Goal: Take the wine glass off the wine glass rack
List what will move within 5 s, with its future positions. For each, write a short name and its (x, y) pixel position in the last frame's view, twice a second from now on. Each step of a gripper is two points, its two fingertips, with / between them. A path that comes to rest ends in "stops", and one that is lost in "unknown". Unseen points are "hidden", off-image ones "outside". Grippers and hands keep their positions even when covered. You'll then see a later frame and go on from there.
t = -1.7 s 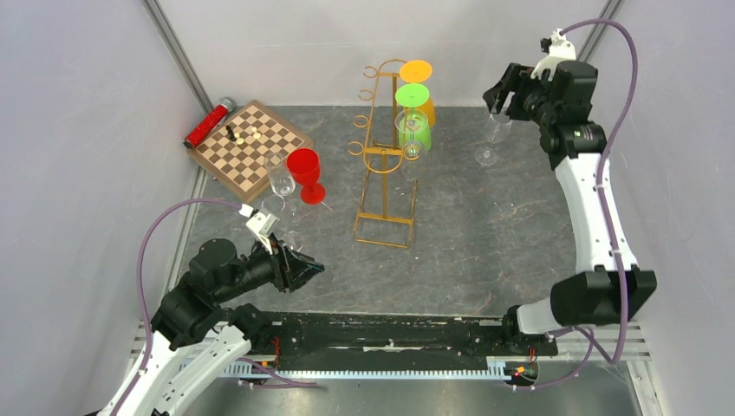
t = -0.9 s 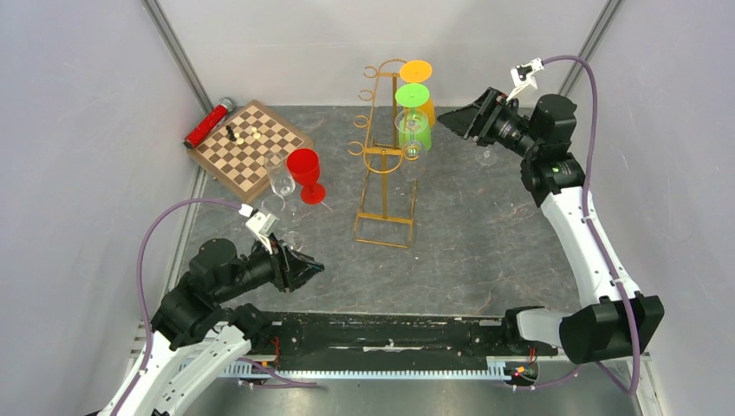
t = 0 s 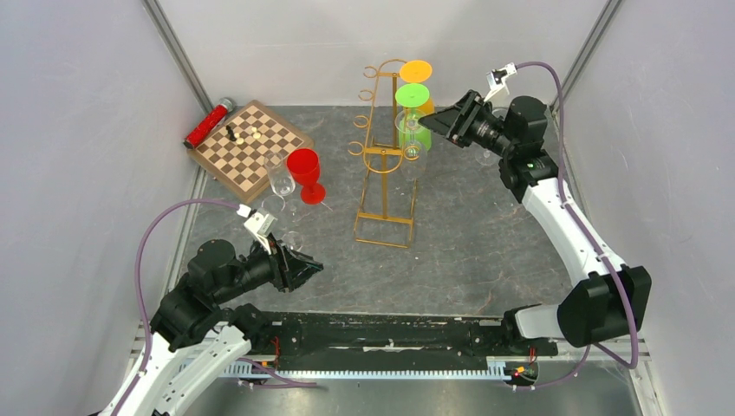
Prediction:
clear wine glass: (411, 145) (412, 134) (412, 127) (412, 127) (412, 129) (414, 131) (415, 133) (419, 134) (427, 142) (429, 170) (415, 200)
robot's left gripper: (314, 258)/(321, 263) (314, 258)/(321, 263) (313, 258)/(321, 263) (313, 258)/(321, 263) (313, 258)/(321, 263) (313, 257)/(320, 262) (312, 257)/(320, 261) (313, 256)/(320, 261) (311, 255)/(321, 261) (314, 253)/(328, 258) (324, 251)/(335, 251)
robot's right gripper: (421, 120)/(427, 124) (420, 121)/(422, 122) (421, 120)/(421, 120) (420, 121)/(420, 121) (421, 118)/(421, 119) (422, 118)/(422, 118) (431, 115)/(431, 115) (437, 115)/(437, 116) (444, 127)/(444, 128) (443, 168)/(443, 168) (429, 204)/(429, 204)

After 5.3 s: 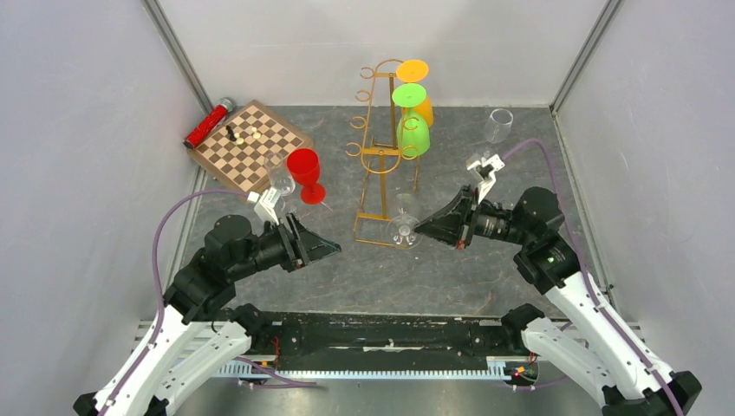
clear wine glass: (404, 219) (373, 233) (347, 231) (338, 223) (343, 223) (348, 233) (351, 260) (345, 284) (343, 293) stops
robot's left gripper: (330, 250)/(339, 246) (339, 252)/(346, 244) (342, 254)/(347, 246) (343, 253)/(344, 251) (347, 255)/(347, 255) (349, 264)/(349, 264) (343, 294)/(343, 294) (332, 318)/(332, 318) (328, 325)/(328, 325) stops
robot's right gripper: (414, 227)/(414, 227) (385, 257)/(385, 256) (353, 261)/(353, 260) (343, 264)/(343, 263) (343, 270)/(343, 269) (351, 280)/(355, 248) (359, 260)/(372, 227) (367, 244)/(379, 219) (370, 268)/(372, 247) (372, 283)/(371, 270) (370, 280)/(368, 274)

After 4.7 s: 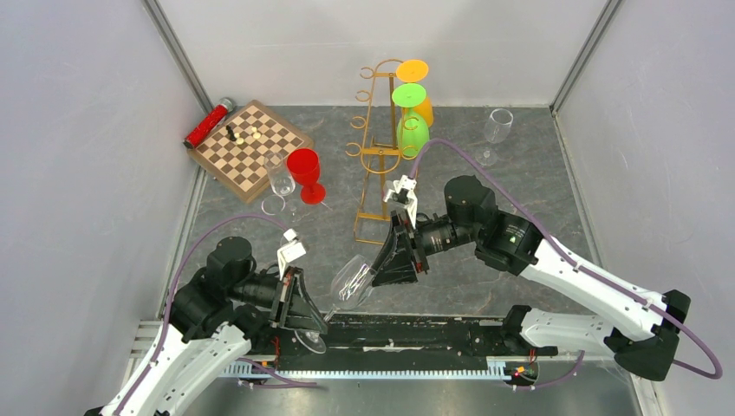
clear wine glass: (342, 295) (342, 296) (342, 299) (346, 302) (358, 304) (393, 274) (438, 226) (484, 191) (501, 173) (499, 168) (497, 164)
robot's left gripper: (327, 327)/(327, 327) (327, 327)/(327, 327) (326, 330)/(326, 330) (329, 322)/(329, 324) (333, 307)/(334, 309) (330, 279)/(333, 281) (328, 270)/(331, 272) stops
robot's right gripper: (371, 282)/(370, 273) (369, 280)/(368, 275) (368, 281)/(368, 281) (371, 289)/(370, 288) (377, 293)/(377, 292) (397, 273)/(397, 273) (438, 224)/(438, 224) (479, 185)/(479, 185) (499, 166)/(499, 166) (500, 157)/(500, 157) (497, 154)/(497, 154)

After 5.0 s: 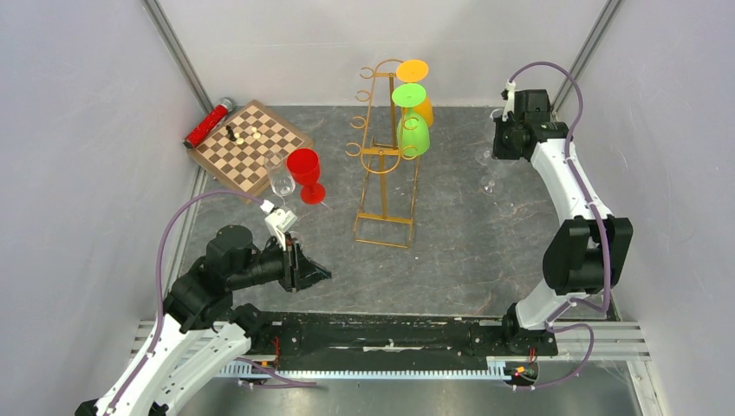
robot's right gripper: (496, 154)/(497, 154) (498, 149)/(498, 149) (495, 146)/(500, 146) (496, 119)/(514, 120) (477, 98)/(499, 99) (441, 88)/(459, 91) (427, 97)/(438, 106) (424, 90)/(430, 98) (420, 96)/(422, 100) (420, 97)/(421, 98) (421, 92)/(422, 92)

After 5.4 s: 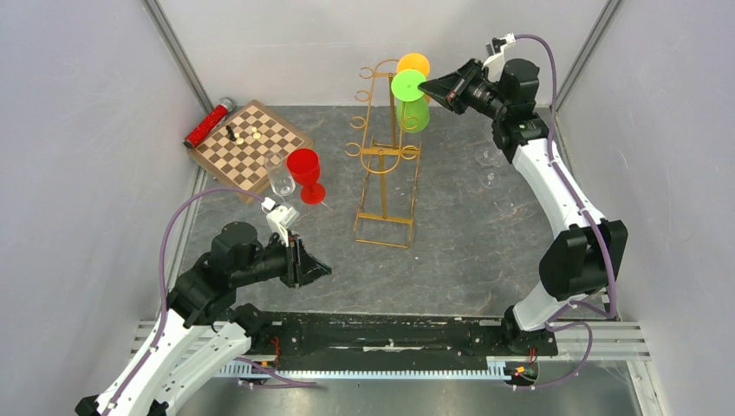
green wine glass: (411, 101) (419, 100) (420, 108) (424, 109) (429, 110) (436, 131) (439, 158) (425, 203) (405, 222) (378, 225) (349, 226)
orange wine glass: (415, 84) (417, 85) (418, 86) (414, 90) (411, 93) (413, 98) stops
robot's left gripper: (326, 266)/(330, 268) (326, 266)/(330, 268) (326, 266)/(330, 268) (326, 266)/(329, 268) (326, 265)/(329, 268) (325, 265)/(329, 267) (324, 263)/(333, 267) (330, 258)/(345, 261) (337, 254)/(350, 254) (344, 251)/(354, 249) (343, 254)/(353, 252)
robot's right gripper: (422, 86)/(422, 86) (432, 84)/(433, 84) (433, 93)/(433, 93) (437, 92)/(437, 92) (442, 91)/(442, 92) (451, 122)/(451, 122) (455, 152)/(455, 152) (429, 206)/(429, 206) (411, 244)/(411, 244) (391, 251)/(391, 250) (366, 267)/(366, 267)

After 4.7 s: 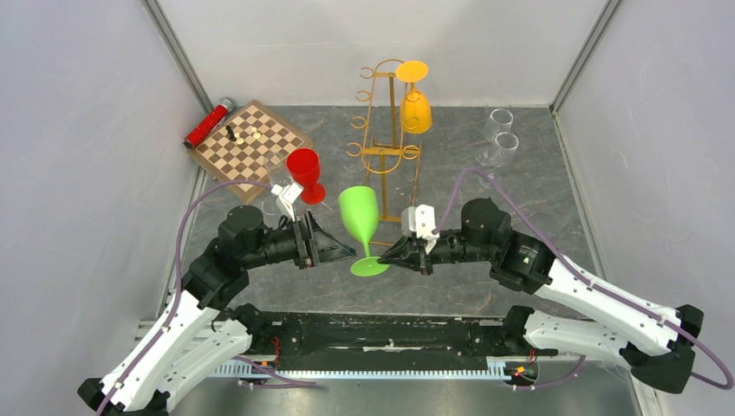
green wine glass: (362, 224) (343, 223) (338, 218) (339, 218) (341, 221) (346, 241) (346, 260) (342, 270) stops
robot's left gripper: (344, 253)/(354, 251) (343, 255)/(352, 252) (347, 252)/(351, 251) (350, 251)/(350, 251) (351, 256)/(351, 256) (347, 275)/(347, 275) (341, 294)/(341, 294) (335, 303)/(335, 303) stops
robot's right gripper: (377, 259)/(377, 258) (360, 267)/(360, 266) (352, 268)/(352, 268) (349, 269)/(350, 257) (354, 268)/(360, 237) (362, 227)/(372, 198) (364, 218)/(374, 195) (366, 243)/(368, 226) (367, 254)/(364, 240) (363, 254)/(363, 251) (364, 264)/(364, 263)

